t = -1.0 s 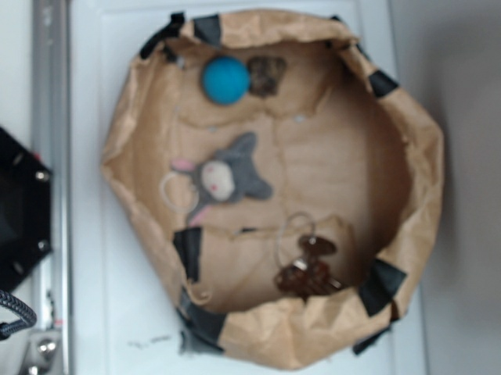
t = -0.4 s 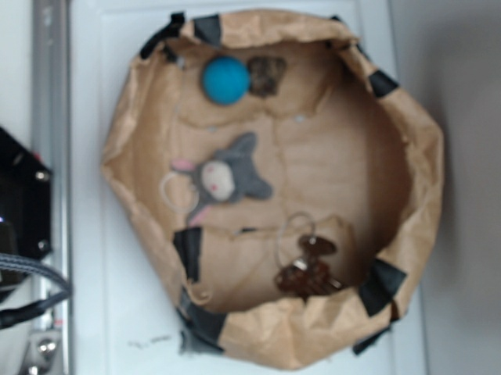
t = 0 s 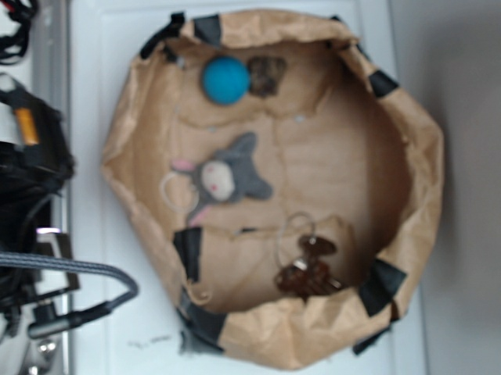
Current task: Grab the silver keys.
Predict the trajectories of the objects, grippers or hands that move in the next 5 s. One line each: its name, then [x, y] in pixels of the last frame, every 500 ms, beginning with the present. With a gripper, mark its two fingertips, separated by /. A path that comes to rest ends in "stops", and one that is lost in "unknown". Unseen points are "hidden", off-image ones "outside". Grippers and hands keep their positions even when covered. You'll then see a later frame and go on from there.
black robot gripper: [12, 227]/[51, 191] [114, 207]/[165, 172] [196, 187]/[249, 152] [214, 179]/[264, 144] [225, 177]/[274, 142] [225, 178]/[273, 144] [225, 184]/[268, 151] [235, 181]/[274, 150] [237, 180]/[272, 152] [246, 194]/[279, 168] [255, 208]/[285, 184]

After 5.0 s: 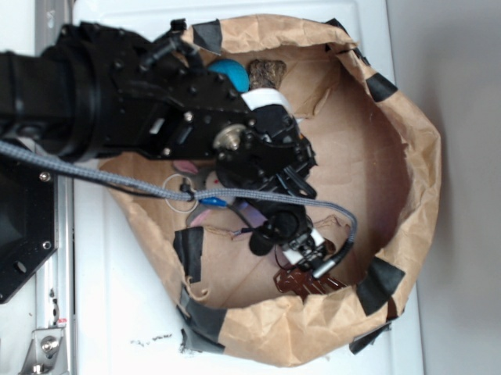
bunch of silver keys: [306, 266] [304, 266] [302, 266] [287, 268] [252, 271] [254, 273] [254, 273] [254, 273] [254, 273] [254, 280] [268, 270]
grey plush animal keychain: [224, 179] [222, 180] [220, 181] [214, 181] hidden [211, 177] [211, 177] hidden hidden hidden [211, 177]
black robot gripper: [255, 208]/[285, 184] [244, 209]/[270, 187] [233, 211]/[256, 191] [214, 214]/[237, 195] [186, 207]/[211, 188] [245, 112]/[286, 87] [255, 155]/[299, 139] [245, 220]/[287, 215] [245, 252]/[283, 254] [250, 263]/[266, 266] [258, 242]/[268, 240]

